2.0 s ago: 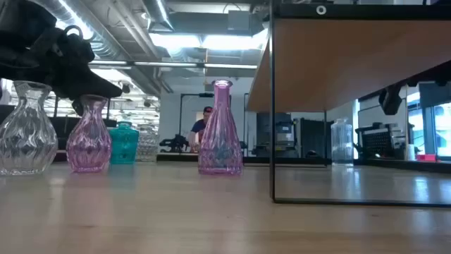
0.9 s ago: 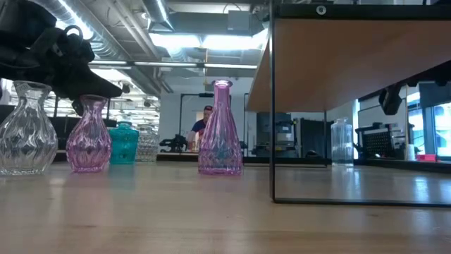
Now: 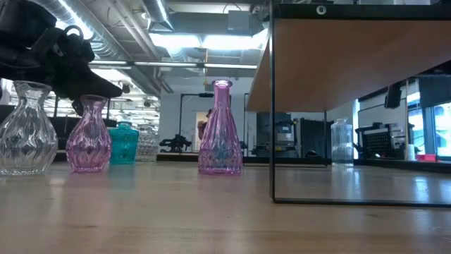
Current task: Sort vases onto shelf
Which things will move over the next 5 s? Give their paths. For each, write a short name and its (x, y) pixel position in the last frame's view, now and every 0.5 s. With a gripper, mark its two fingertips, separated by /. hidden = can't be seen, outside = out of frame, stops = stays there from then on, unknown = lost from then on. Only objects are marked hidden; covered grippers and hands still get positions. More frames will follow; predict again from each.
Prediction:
teal glass vase: (123, 143) (123, 143) (123, 143) (123, 143) (123, 143) (123, 143) (123, 143) (123, 143) (122, 143) (116, 143) (109, 143)
robot's left gripper: (121, 95)/(121, 95) (130, 38)/(130, 38) outside outside (119, 19)/(119, 19) (105, 78)/(112, 74) (112, 102)/(128, 92) (124, 122)/(138, 113) (123, 127)/(137, 121) (113, 123)/(128, 117) (108, 118)/(123, 113)
robot's right gripper: (351, 54)/(351, 54) (383, 9)/(382, 10) outside outside outside outside outside outside stops

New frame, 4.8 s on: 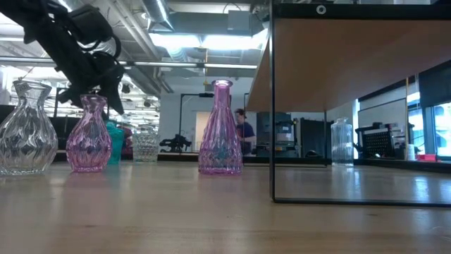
teal glass vase: (109, 143) (109, 143) (109, 143) (112, 143) (116, 143) (119, 143) (122, 143) (125, 143) stops
robot's left gripper: (108, 120)/(123, 115) (101, 121)/(116, 117) (101, 125)/(116, 121) (106, 130)/(117, 128) (112, 127)/(121, 125) (113, 127)/(122, 125) (118, 128)/(127, 126) (120, 126)/(130, 123) (122, 133)/(138, 128) (122, 133)/(135, 129) (122, 134)/(130, 131)

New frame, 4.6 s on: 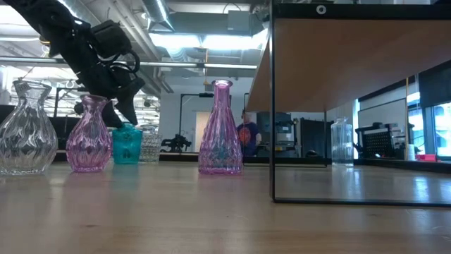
teal glass vase: (127, 143) (127, 145) (127, 147) (128, 149) (128, 149) (128, 149) (128, 149) (127, 149) (125, 148) (137, 130) (168, 84)
robot's left gripper: (122, 133)/(134, 130) (122, 133)/(130, 130) (133, 111)/(140, 109) (145, 92)/(147, 90) (119, 106)/(130, 103) (122, 125)/(135, 114) (130, 127)/(128, 117) (131, 127)/(114, 131) (130, 148)/(111, 153) (123, 152)/(110, 156) (140, 133)/(138, 128)

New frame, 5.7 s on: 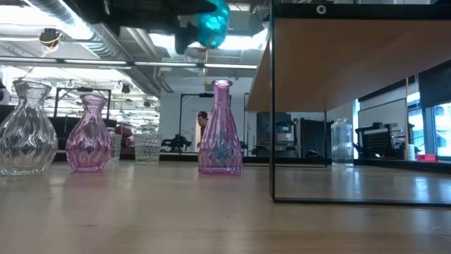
robot's left gripper: (219, 35)/(218, 13) (248, 55)/(251, 36) (281, 54)/(289, 40) (288, 73)/(301, 60) (286, 76)/(300, 62) (285, 81)/(300, 67) (287, 78)/(301, 62) (286, 79)/(300, 64) (286, 76)/(301, 63) (290, 76)/(304, 59) (290, 78)/(304, 58)

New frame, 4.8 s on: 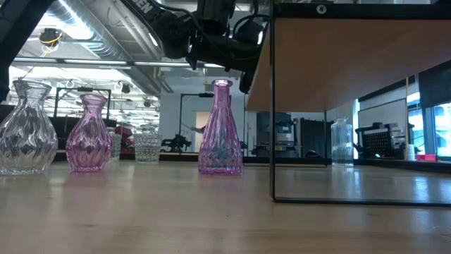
robot's left gripper: (290, 77)/(304, 58) (295, 72)/(307, 51) (295, 68)/(308, 51) (297, 60)/(309, 41) (296, 59)/(308, 41) (295, 76)/(308, 61) (292, 77)/(309, 59) (292, 64)/(308, 45) (284, 57)/(298, 34) (283, 19)/outside outside

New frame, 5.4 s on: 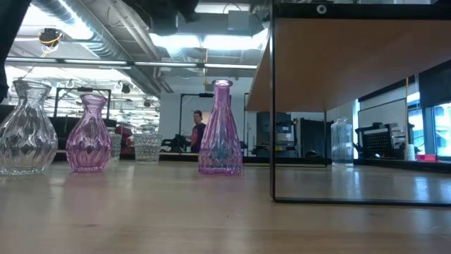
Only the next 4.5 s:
robot's left gripper: outside (229, 41)/outside (199, 55)/(214, 21) (189, 68)/(207, 42) (187, 70)/(204, 44) (187, 69)/(203, 44) (186, 71)/(203, 48) (192, 73)/(214, 60) (206, 103)/(228, 89) (208, 94)/(229, 89)
robot's right gripper: outside outside outside (300, 45)/(300, 45) (290, 64)/(290, 64) (290, 73)/(290, 73) (285, 63)/(285, 63) outside outside outside

